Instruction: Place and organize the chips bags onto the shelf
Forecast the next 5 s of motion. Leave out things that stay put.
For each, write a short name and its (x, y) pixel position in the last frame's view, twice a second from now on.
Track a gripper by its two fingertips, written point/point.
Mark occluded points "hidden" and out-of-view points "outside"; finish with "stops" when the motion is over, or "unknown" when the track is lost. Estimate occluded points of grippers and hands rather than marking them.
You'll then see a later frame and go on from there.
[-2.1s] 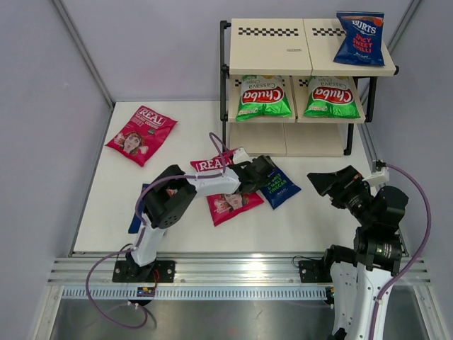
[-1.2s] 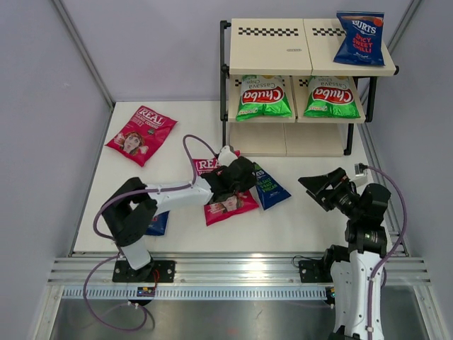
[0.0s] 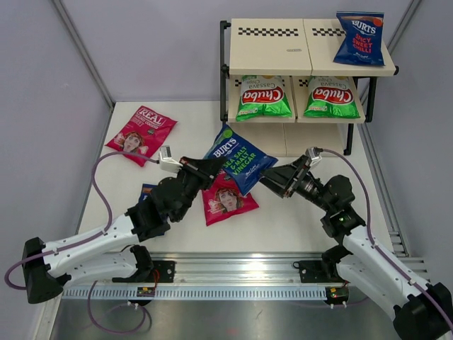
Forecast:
blue sea salt and vinegar chips bag: (238, 159) (235, 163) (236, 165) (243, 160) (265, 100) (294, 39) (302, 35) (307, 37) (311, 39) stops
robot's left gripper: (224, 157)/(224, 157) (222, 161)/(222, 161) (222, 164)/(222, 164) (199, 174)/(205, 164) (178, 186)/(198, 175) (177, 195)/(199, 187) (174, 200)/(196, 194) (179, 206)/(200, 201) (172, 207)/(195, 202) (160, 189)/(184, 179) (125, 207)/(142, 187)
robot's right gripper: (261, 171)/(260, 178) (243, 171)/(244, 174) (244, 171)/(245, 172) (247, 162)/(248, 163) (261, 106)/(262, 107) (299, 34)/(300, 35) (304, 25)/(305, 26) (312, 32)/(314, 38) (314, 41)/(318, 57) (322, 42)/(328, 68) (310, 100)/(324, 112)

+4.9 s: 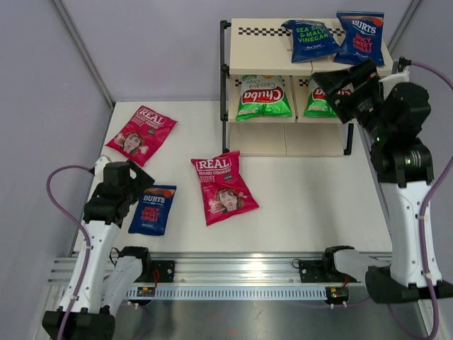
blue spicy sweet chilli chips bag: (153, 210) (153, 210) (153, 210) (154, 210) (157, 207) (157, 195) (171, 181) (189, 166) (207, 162) (220, 161) (240, 175)
robot's left gripper: (130, 198)/(148, 179) (130, 208)/(147, 190) (134, 197)/(153, 184) (137, 205)/(155, 195) (154, 203)/(158, 200) (152, 186)/(152, 186) (157, 173)/(157, 173) (180, 158)/(180, 158) (199, 156)/(199, 156) (202, 157)/(201, 154) (186, 144)/(192, 141)
robot's right gripper: (315, 75)/(326, 94) (290, 163)/(303, 163) (293, 180)/(309, 169) (292, 198)/(309, 179) (291, 197)/(307, 179) (268, 193)/(280, 189) (248, 194)/(254, 193) (205, 209)/(217, 195) (198, 188)/(211, 174) (206, 180)/(210, 176) (234, 197)/(236, 191)

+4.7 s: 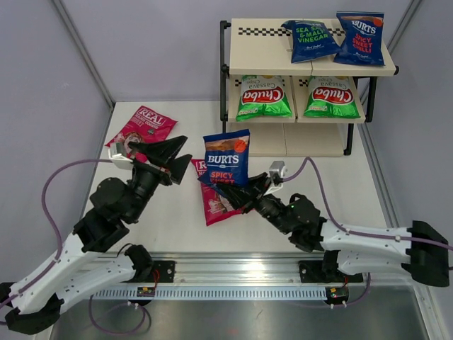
blue spicy sweet chilli chips bag: (226, 161) (247, 187) (245, 207) (242, 213) (239, 215) (237, 201) (242, 193) (246, 187) (246, 178) (255, 136) (265, 48)
robot's left gripper: (189, 154)/(185, 136) (231, 161)/(238, 176) (238, 185)/(228, 212) (235, 202)/(233, 210) (231, 206)/(231, 206) (217, 193)/(217, 193) (224, 180)/(224, 180) (226, 179)/(226, 179) (224, 162)/(225, 165) (166, 149)/(191, 149) (157, 177)/(184, 182)
robot's right gripper: (218, 183)/(222, 179) (252, 217)/(252, 210) (249, 233)/(248, 226) (248, 237)/(248, 230) (252, 235)/(252, 225) (255, 234)/(258, 210) (259, 218)/(256, 195) (260, 201)/(259, 193) (258, 194)/(258, 192) (266, 159)/(267, 159) (264, 56)/(265, 58)

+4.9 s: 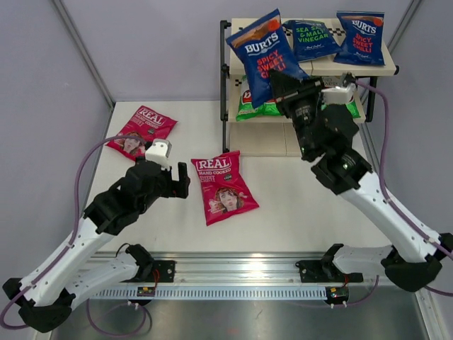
blue spicy sweet chilli chips bag: (266, 58) (263, 16) (258, 26) (259, 31) stops
robot's left gripper: (161, 175)/(188, 179) (156, 179)/(183, 185) (154, 180)/(182, 185) (155, 180)/(182, 185) (156, 180)/(183, 186) (158, 181)/(185, 188) (160, 182)/(187, 189) (162, 182)/(188, 189) (163, 182)/(188, 190) (160, 181)/(186, 188) (152, 180)/(178, 178)
robot's right gripper: (271, 72)/(273, 74) (263, 22)/(264, 25) (252, 34)/(254, 37) (252, 26)/(263, 38) (255, 23)/(272, 33) (252, 32)/(274, 36) (253, 37)/(277, 39) (254, 36)/(273, 44) (268, 46)/(279, 53) (274, 45)/(287, 53) (284, 98)/(309, 101)

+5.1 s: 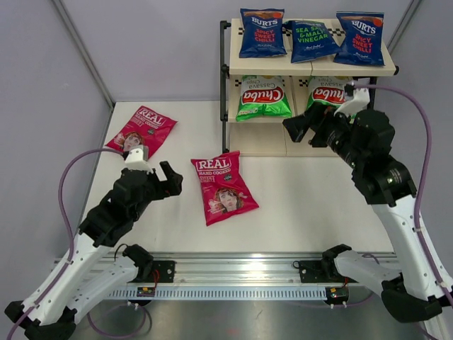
pink REAL chips bag: (224, 188) (224, 188) (224, 188) (224, 188) (220, 187) (212, 176) (211, 153) (227, 141) (239, 145) (247, 151) (249, 155)
robot's left gripper: (156, 180)/(181, 176) (183, 180)/(203, 176) (195, 180)/(210, 175) (203, 175)/(212, 171) (204, 173)/(204, 173) (199, 166)/(199, 166) (195, 143)/(195, 143) (212, 129)/(212, 129) (237, 139)/(237, 139) (237, 140)/(237, 140) (222, 146)/(222, 146)
robot's right gripper: (285, 121)/(309, 123) (285, 180)/(301, 173) (285, 204)/(298, 197) (280, 209)/(291, 202) (269, 212)/(276, 213) (264, 200)/(268, 204) (246, 206)/(252, 206) (235, 193)/(236, 187) (235, 191)/(237, 183) (250, 191)/(247, 175) (254, 190)/(251, 176)

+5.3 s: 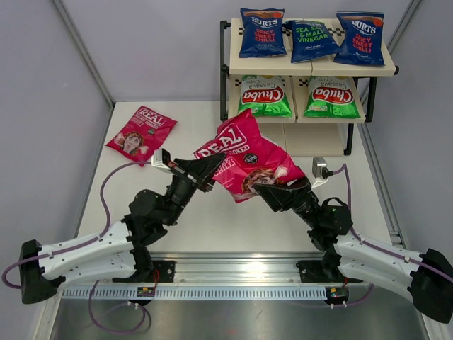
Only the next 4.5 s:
pink REAL chips bag: (248, 158) (243, 157) (247, 152) (254, 170) (274, 173) (300, 147) (313, 131) stops
robot's left gripper: (224, 153)/(224, 153) (215, 158)/(215, 158) (206, 151)/(206, 151) (174, 141)/(176, 140) (172, 170)/(186, 168) (162, 177)/(188, 176) (151, 181)/(176, 186) (151, 186)/(177, 190) (150, 186)/(177, 188) (146, 181)/(173, 176)
robot's right gripper: (256, 184)/(254, 174) (259, 184)/(259, 178) (261, 177)/(262, 174) (262, 189)/(264, 190) (276, 185)/(279, 188) (298, 158)/(299, 162) (313, 143)/(313, 147) (311, 137)/(312, 143) (315, 133)/(315, 146) (323, 138)/(322, 157)

